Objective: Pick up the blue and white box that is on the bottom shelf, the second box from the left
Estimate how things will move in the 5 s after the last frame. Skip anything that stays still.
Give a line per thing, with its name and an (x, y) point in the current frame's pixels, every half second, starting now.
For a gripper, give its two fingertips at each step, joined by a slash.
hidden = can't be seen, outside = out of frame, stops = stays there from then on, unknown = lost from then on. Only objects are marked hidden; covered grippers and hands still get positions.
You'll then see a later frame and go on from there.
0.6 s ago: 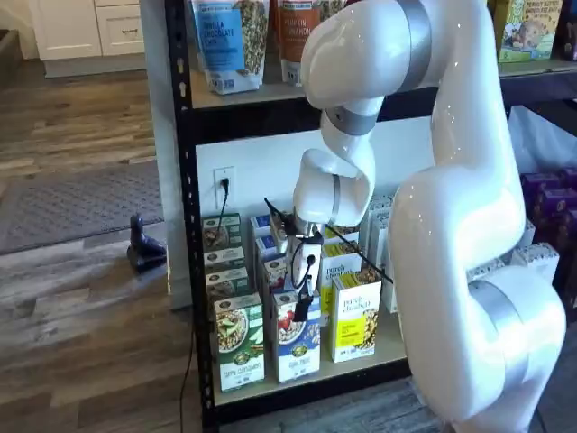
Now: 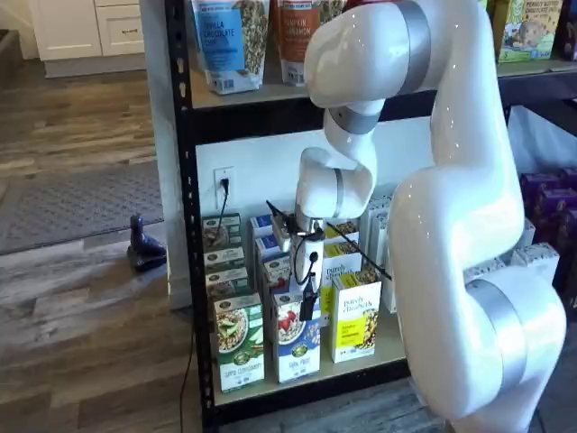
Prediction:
robot gripper: (306, 320)/(302, 310) (302, 318)/(298, 308) (298, 315)/(294, 306) (297, 312)/(293, 303) (296, 311)/(292, 302) (298, 312)/(293, 303) (298, 316)/(293, 307) (299, 321)/(294, 311) (301, 324)/(295, 314) stops

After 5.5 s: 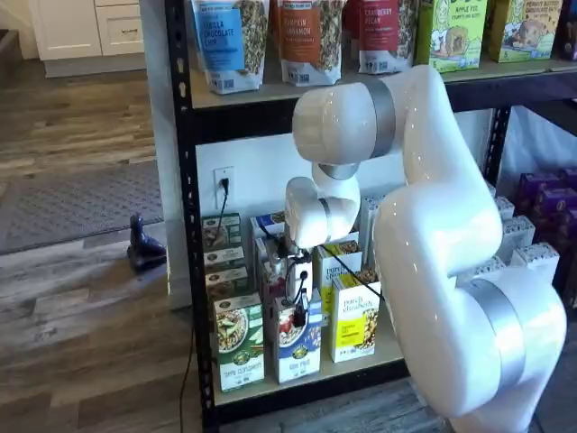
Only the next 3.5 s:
blue and white box: (297, 336) (296, 336) (296, 337) (296, 337) (300, 339) (306, 341) (312, 342) (319, 343)
robot gripper: (299, 326)/(295, 316) (297, 327)/(293, 318) (296, 329)/(291, 319) (296, 329)/(292, 319) (300, 331)/(296, 321) (306, 333)/(302, 323) (313, 333)/(308, 323) (319, 333)/(314, 323)

